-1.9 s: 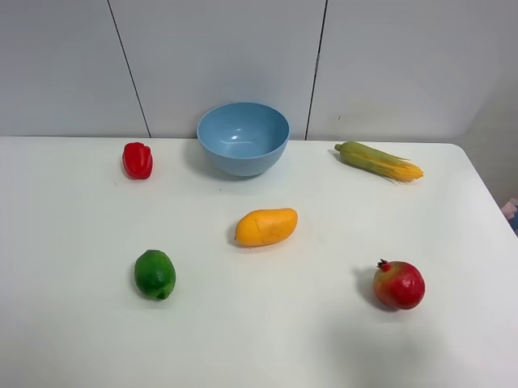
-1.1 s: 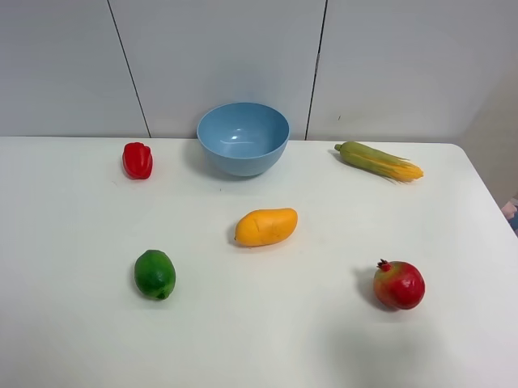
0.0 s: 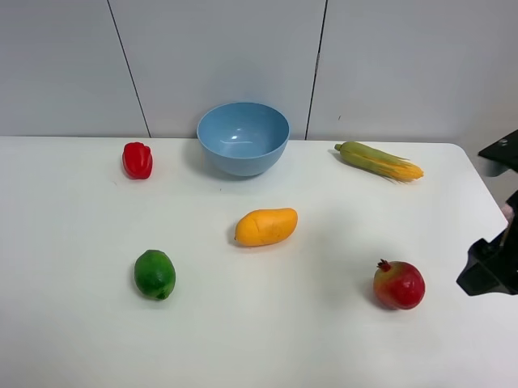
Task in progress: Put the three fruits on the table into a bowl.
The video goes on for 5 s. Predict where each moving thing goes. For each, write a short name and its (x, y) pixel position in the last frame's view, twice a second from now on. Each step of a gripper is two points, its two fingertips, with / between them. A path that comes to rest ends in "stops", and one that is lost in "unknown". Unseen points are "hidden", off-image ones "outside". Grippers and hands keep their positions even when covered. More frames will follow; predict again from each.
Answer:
red pomegranate: (399, 285) (399, 285) (399, 285) (399, 285) (386, 251) (330, 112) (251, 112) (242, 136) (240, 144) (240, 138) (239, 143)
right gripper: (461, 287)/(474, 260) (420, 280)/(424, 254) (400, 296)/(406, 266) (388, 309)/(401, 277) (369, 278)/(390, 247) (314, 134)/(333, 109) (235, 134)/(251, 114) (232, 131)/(239, 110) (262, 187)/(266, 159) (271, 223)/(274, 193) (266, 247)/(266, 214)

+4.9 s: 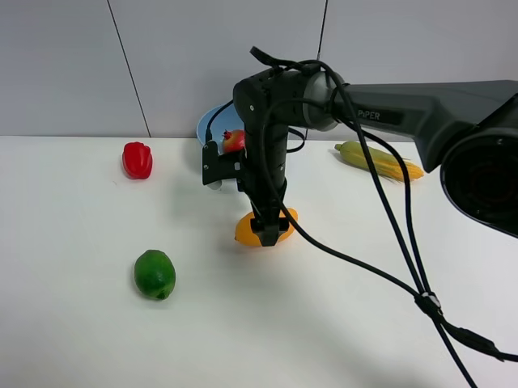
red pomegranate: (238, 143) (240, 145) (240, 137) (243, 142) (235, 135) (242, 133) stops
yellow-orange mango: (265, 227) (265, 227) (262, 212) (247, 119) (242, 150) stops
right gripper: (267, 244)/(268, 212) (262, 255)/(260, 221) (247, 231)/(253, 202) (221, 119)/(239, 105) (222, 126)/(232, 106) (251, 129)/(246, 103) (360, 147)/(358, 124) (471, 167)/(478, 149) outside outside outside

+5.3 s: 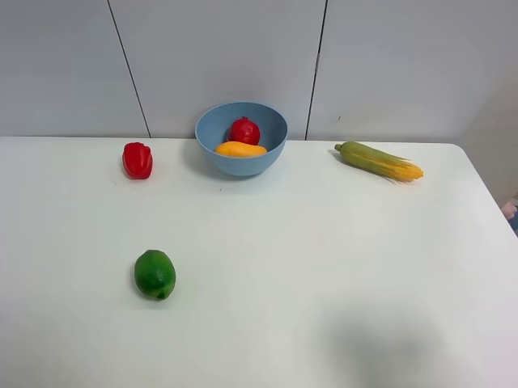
left gripper: outside outside outside outside outside outside (97, 285)/(167, 268) (104, 281)/(171, 263) (113, 280)/(176, 262) (116, 287)/(179, 270) (128, 280)/(186, 265)

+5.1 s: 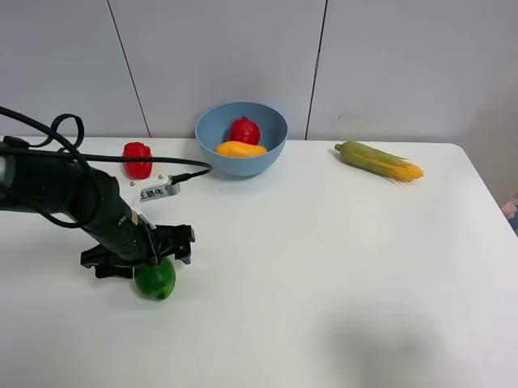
green lime: (155, 275) (157, 276) (214, 148) (238, 97) (226, 121) (219, 136) stops
left gripper: (131, 277)/(188, 263) (138, 279)/(179, 270) (224, 152)/(215, 146) (261, 101)/(228, 97) (258, 104)/(223, 96) (194, 92)/(164, 79) (76, 86)/(63, 69) outside outside outside outside

